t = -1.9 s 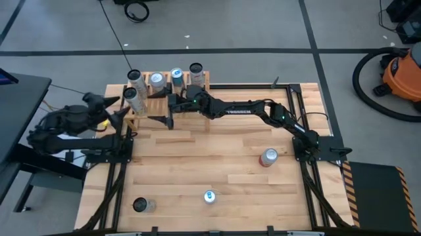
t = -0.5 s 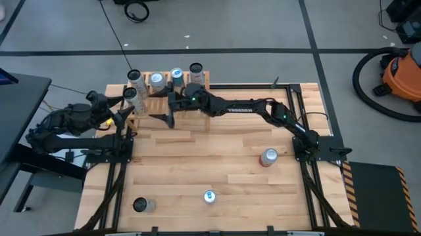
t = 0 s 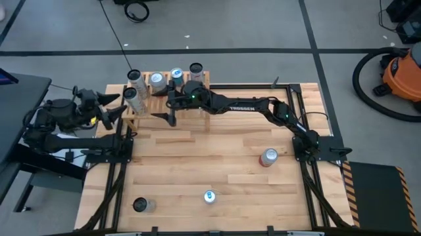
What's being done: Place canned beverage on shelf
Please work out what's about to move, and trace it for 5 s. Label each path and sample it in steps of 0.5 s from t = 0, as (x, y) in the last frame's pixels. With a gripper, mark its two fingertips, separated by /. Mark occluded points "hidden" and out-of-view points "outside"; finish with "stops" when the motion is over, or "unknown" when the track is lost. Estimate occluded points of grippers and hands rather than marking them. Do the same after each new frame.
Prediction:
robot's left gripper: (121, 95)/(128, 106) (126, 95)/(133, 107) (117, 89)/(126, 102) (118, 88)/(129, 101) (117, 83)/(130, 96) (122, 80)/(135, 91) (121, 68)/(138, 77) (124, 81)/(141, 89) (127, 88)/(143, 95) stops
robot's right gripper: (151, 113)/(152, 95) (164, 108)/(163, 88) (173, 106)/(172, 87) (174, 109)/(174, 90) (175, 112)/(174, 93) (176, 112)/(176, 94) (177, 112)/(176, 94) (180, 115)/(179, 97) stops

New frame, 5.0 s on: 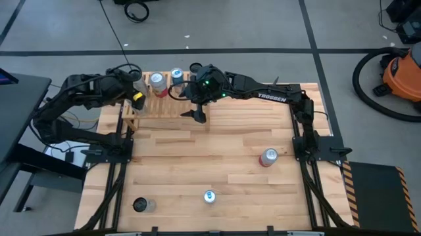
robot's left gripper: (126, 87)/(142, 94) (125, 87)/(141, 94) (126, 88)/(142, 95) (128, 90)/(143, 97) (127, 88)/(139, 95) (127, 89)/(136, 98) (130, 91)/(137, 102) (131, 89)/(137, 101) (137, 94)/(140, 107) (139, 94)/(140, 107) (133, 89)/(136, 101)
robot's right gripper: (181, 116)/(179, 98) (181, 116)/(180, 98) (181, 116)/(180, 98) (183, 118)/(182, 100) (183, 118)/(182, 100) (183, 118)/(182, 100) (183, 118)/(182, 100) (185, 119)/(184, 102) (185, 119)/(184, 102) (185, 123)/(184, 105) (186, 125)/(184, 107)

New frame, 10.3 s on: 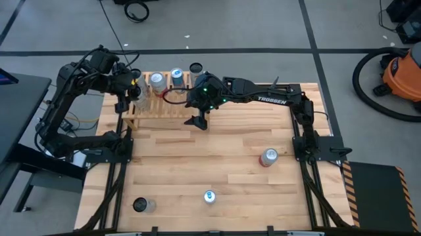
robot's left gripper: (137, 87)/(139, 99) (137, 86)/(139, 99) (137, 82)/(139, 97) (136, 79)/(139, 95) (132, 76)/(137, 92) (136, 76)/(142, 91) (140, 82)/(146, 96) stops
robot's right gripper: (184, 124)/(185, 108) (184, 124)/(185, 108) (184, 124)/(185, 108) (184, 124)/(185, 108) (184, 124)/(185, 108) (184, 124)/(185, 108) (178, 120)/(179, 103) (172, 116)/(174, 100) (193, 119)/(193, 103) (223, 128)/(229, 111) (241, 138)/(252, 122)

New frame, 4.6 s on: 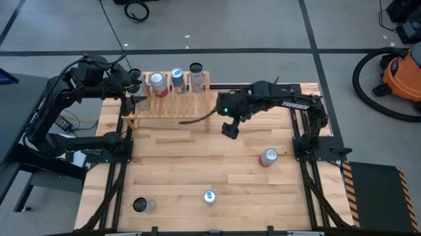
silver and red can: (268, 158) hidden hidden (268, 158) (268, 158) (268, 158) (257, 150) (235, 128) (230, 120) (229, 117) (228, 114)
robot's right gripper: (226, 129)/(233, 112) (246, 139)/(258, 125) (261, 150)/(275, 140) (263, 158)/(278, 150) (265, 160)/(280, 152) (266, 160)/(277, 154) (255, 155)/(265, 148) (235, 129)/(244, 121) (228, 115)/(236, 107) stops

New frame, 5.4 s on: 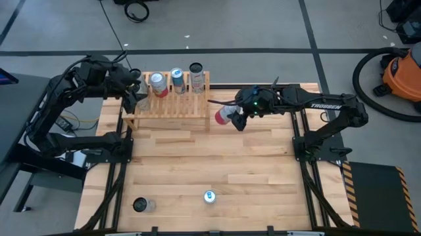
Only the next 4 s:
silver and red can: (227, 113) (226, 113) (222, 113) (223, 112) (222, 112) (218, 119) (213, 115) (209, 113) (209, 112)
robot's left gripper: (141, 83)/(148, 95) (139, 86)/(147, 96) (140, 82)/(147, 96) (145, 66)/(153, 78) (148, 64)/(156, 75) (171, 73)/(177, 86) (182, 92)/(184, 107) (197, 106)/(197, 122) (204, 106)/(205, 121)
robot's right gripper: (228, 116)/(235, 106) (227, 115)/(234, 105) (224, 115)/(230, 105) (224, 115)/(229, 104) (223, 114)/(229, 102) (220, 121)/(225, 110) (217, 117)/(221, 106) (214, 116)/(217, 104) (212, 115)/(215, 103)

